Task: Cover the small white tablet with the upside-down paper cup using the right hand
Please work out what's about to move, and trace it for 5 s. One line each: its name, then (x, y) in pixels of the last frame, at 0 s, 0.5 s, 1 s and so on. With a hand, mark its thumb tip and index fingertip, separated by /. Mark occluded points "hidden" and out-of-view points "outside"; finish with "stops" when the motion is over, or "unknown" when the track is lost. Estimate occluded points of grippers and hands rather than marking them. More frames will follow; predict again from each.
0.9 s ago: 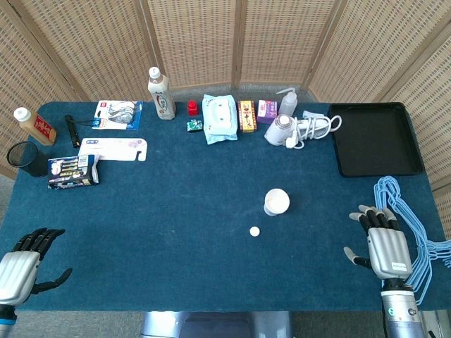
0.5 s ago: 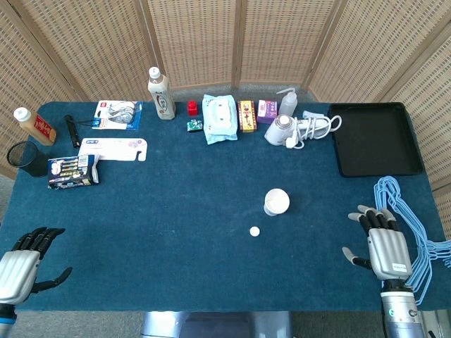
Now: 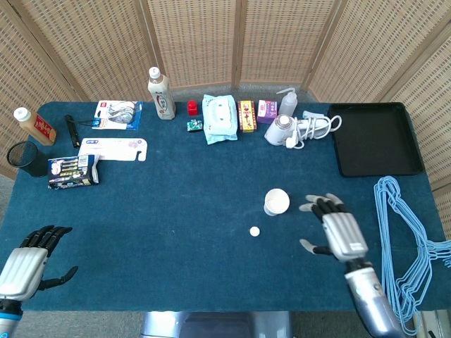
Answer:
right robot hand: (301, 241)/(300, 208) (266, 228)/(261, 198) (255, 217)/(250, 186) (264, 212)/(260, 184) (268, 211)/(265, 187) (268, 205)/(266, 189) (268, 210)/(263, 194) (270, 213)/(268, 194) (272, 214)/(271, 192) (267, 222)/(261, 201) (270, 220)/(264, 199)

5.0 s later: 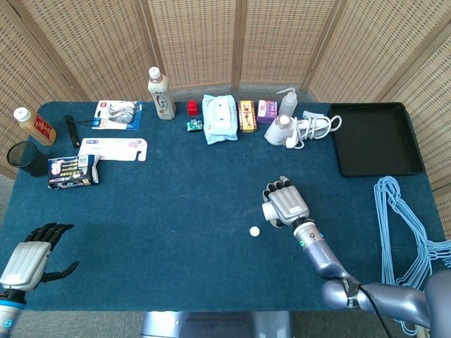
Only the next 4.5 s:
white paper cup: (277, 208) (274, 208) (268, 212) (254, 225) (250, 228) (254, 227) (261, 230) stops
left robot hand: (78, 262)/(73, 225) (77, 262)/(72, 226) (77, 263)/(73, 226) (77, 263)/(72, 226) (74, 264)/(69, 227) (74, 263)/(70, 226) (76, 263)/(72, 225) (75, 263)/(70, 226) (68, 266)/(61, 229) (61, 270)/(53, 232)
right robot hand: (271, 220)/(264, 199) (268, 218)/(265, 198) (261, 219)/(261, 200) (251, 231)/(249, 211) (248, 233)/(245, 213) (252, 233)/(249, 212) (259, 229)/(259, 198) (269, 222)/(270, 192) (294, 220)/(300, 201) (326, 237)/(334, 218)

